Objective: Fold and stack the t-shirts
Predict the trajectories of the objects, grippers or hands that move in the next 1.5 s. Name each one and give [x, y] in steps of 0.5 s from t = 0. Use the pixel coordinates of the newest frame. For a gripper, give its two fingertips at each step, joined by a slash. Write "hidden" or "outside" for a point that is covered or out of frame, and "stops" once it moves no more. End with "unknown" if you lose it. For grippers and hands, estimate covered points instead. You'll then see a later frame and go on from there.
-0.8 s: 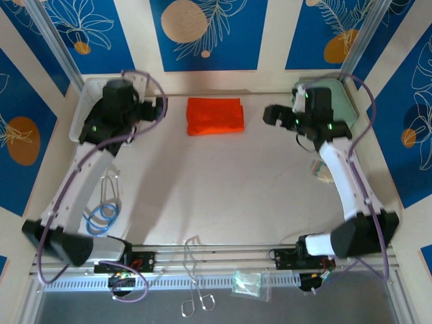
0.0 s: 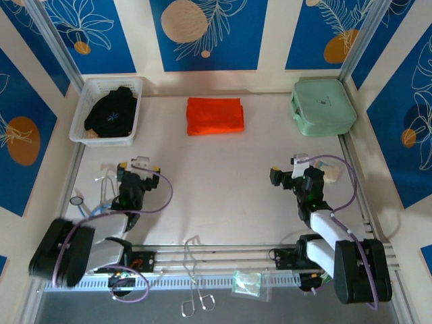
robot's left gripper: [127, 164]/[151, 167] [125, 152]/[149, 153] [128, 152]/[151, 153] [130, 153]/[153, 155]
robot's right gripper: [276, 168]/[299, 166] [270, 156]/[291, 151] [272, 149]/[293, 147] [272, 150]/[293, 148]

